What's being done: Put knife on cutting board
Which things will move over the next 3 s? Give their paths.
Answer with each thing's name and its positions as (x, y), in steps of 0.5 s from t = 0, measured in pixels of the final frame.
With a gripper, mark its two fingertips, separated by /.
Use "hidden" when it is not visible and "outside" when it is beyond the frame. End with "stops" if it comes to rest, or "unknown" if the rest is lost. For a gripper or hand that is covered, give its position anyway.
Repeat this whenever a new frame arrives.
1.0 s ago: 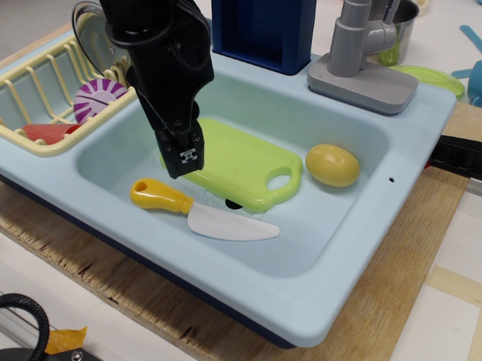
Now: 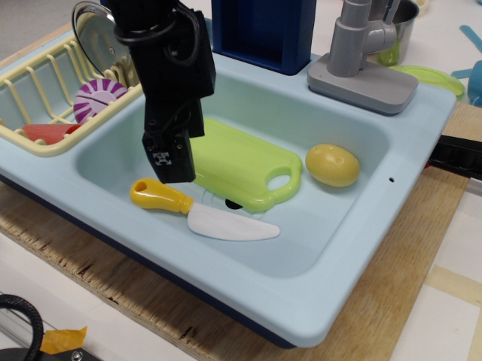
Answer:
toy knife with yellow handle: (203, 213) (203, 213) (203, 213) (203, 205) (202, 202) (210, 155) (236, 130)
black robot gripper: (178, 181)/(190, 136) (162, 204)/(177, 160) (165, 218)/(176, 177) (164, 213)/(171, 190) (162, 209)/(169, 186) (167, 158)/(177, 137) (195, 135)/(205, 112)

